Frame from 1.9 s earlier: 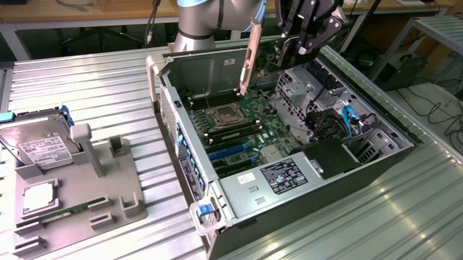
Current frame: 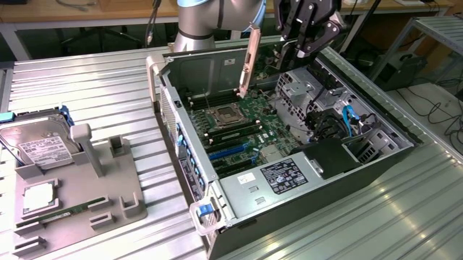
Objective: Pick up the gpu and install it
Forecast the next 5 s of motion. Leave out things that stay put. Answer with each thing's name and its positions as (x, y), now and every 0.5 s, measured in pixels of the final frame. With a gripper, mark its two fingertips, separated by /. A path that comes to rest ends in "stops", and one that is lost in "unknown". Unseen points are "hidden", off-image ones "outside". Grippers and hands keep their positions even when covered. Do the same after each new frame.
green graphics card with metal bracket: (279, 56) (279, 57) (279, 57) (279, 58) (277, 61) (275, 63) (273, 65) (272, 66) (272, 67) stops
gripper: (285, 61)/(292, 66) (284, 61)/(291, 67) (284, 62)/(291, 68) (284, 63)/(291, 68) (283, 65)/(290, 71) (282, 67)/(288, 73) (280, 69)/(286, 75) (279, 70)/(285, 76) (279, 71)/(285, 77) stops

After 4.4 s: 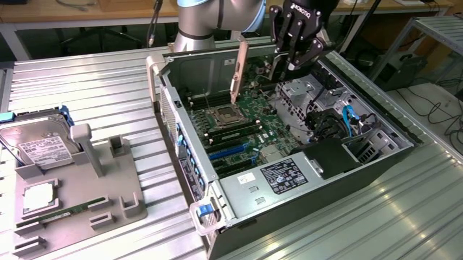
green graphics card with metal bracket: (271, 68) (271, 69) (271, 70) (270, 71) (270, 72) (270, 73) (269, 74) (269, 75) stops
gripper: (279, 72)/(284, 78) (278, 73)/(284, 79) (278, 74)/(283, 80) (277, 75)/(283, 81) (277, 76)/(282, 82) (276, 77)/(282, 83) (276, 78)/(282, 84) (276, 79)/(281, 85) stops

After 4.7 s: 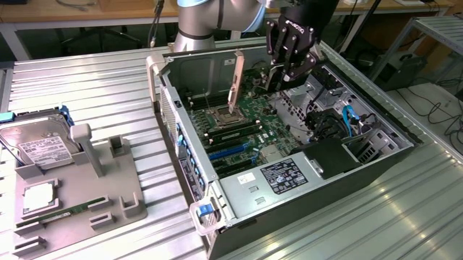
green graphics card with metal bracket: (268, 78) (267, 79) (267, 80) (267, 81) (267, 81) (266, 82) (266, 84) (265, 85) stops
gripper: (275, 81)/(280, 87) (275, 83)/(280, 89) (274, 83)/(280, 89) (274, 84)/(279, 90) (274, 85)/(279, 91) (273, 86)/(279, 92) (273, 87)/(278, 93) (272, 88)/(277, 93) (270, 89)/(276, 94) stops

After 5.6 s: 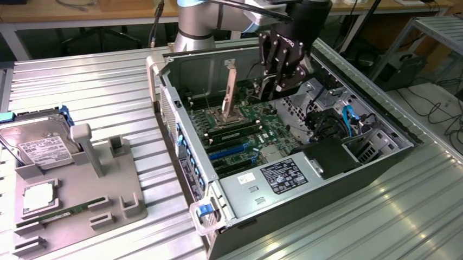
green graphics card with metal bracket: (262, 89) (261, 90) (260, 91) (259, 92) (258, 94) (258, 94) (258, 95) (257, 96) stops
gripper: (268, 91)/(273, 97) (267, 92)/(273, 98) (267, 93)/(272, 99) (266, 94)/(271, 100) (265, 95)/(270, 101) (265, 95)/(270, 101) (264, 96)/(269, 102) stops

